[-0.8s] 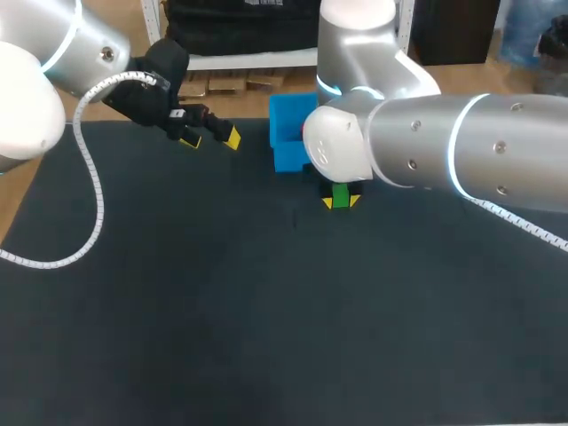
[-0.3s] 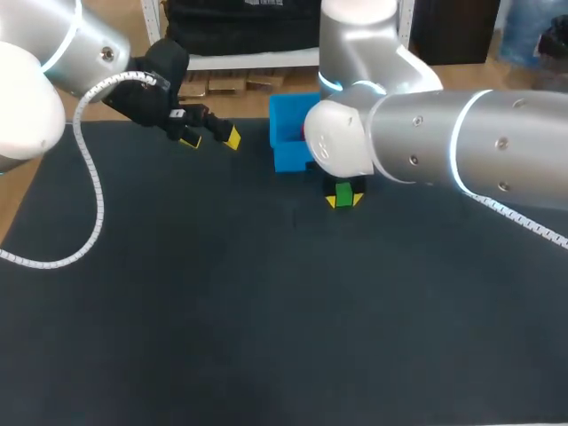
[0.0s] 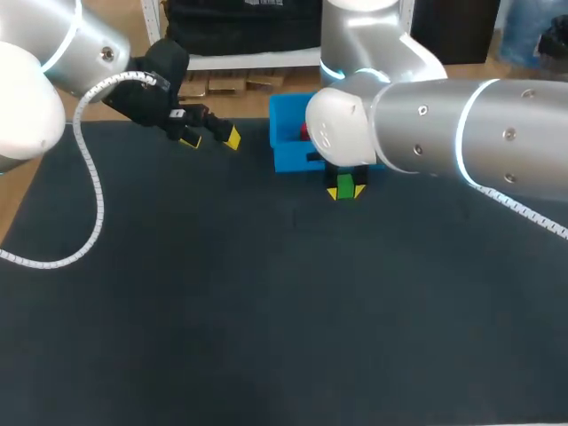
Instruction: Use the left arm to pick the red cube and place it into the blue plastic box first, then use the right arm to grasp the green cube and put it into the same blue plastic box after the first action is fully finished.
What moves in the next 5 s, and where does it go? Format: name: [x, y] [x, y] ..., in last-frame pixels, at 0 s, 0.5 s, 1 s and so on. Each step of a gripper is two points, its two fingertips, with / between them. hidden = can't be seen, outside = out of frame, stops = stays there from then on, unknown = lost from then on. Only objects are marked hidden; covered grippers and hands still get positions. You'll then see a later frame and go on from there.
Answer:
green cube: [345, 186] [349, 173] [353, 155] [356, 137] [360, 118] [361, 98] [360, 92] [360, 87] [356, 90] [353, 96] [353, 102]
right gripper: [335, 199]/[355, 198] [338, 185]/[358, 184] [342, 167]/[361, 165] [345, 149]/[365, 146] [348, 131]/[369, 126] [350, 112]/[370, 106] [349, 104]/[369, 101] [349, 98]/[369, 96] [346, 99]/[366, 99] [343, 104]/[363, 105] [343, 110]/[362, 111]

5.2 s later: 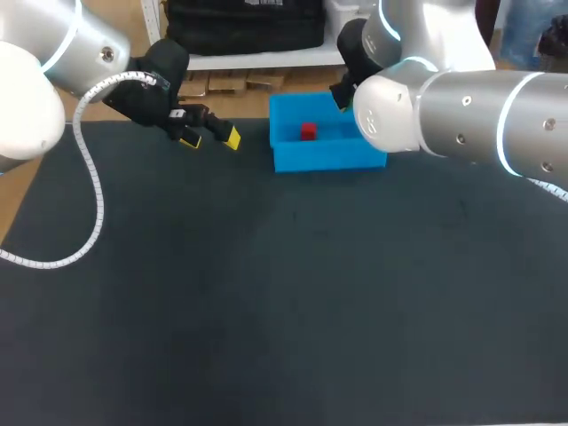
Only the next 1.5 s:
green cube: [353, 105] hidden [343, 138] [342, 138]
right gripper: [343, 112]/[362, 113] [347, 116]/[366, 118] [335, 120]/[376, 123] [337, 110]/[379, 114]

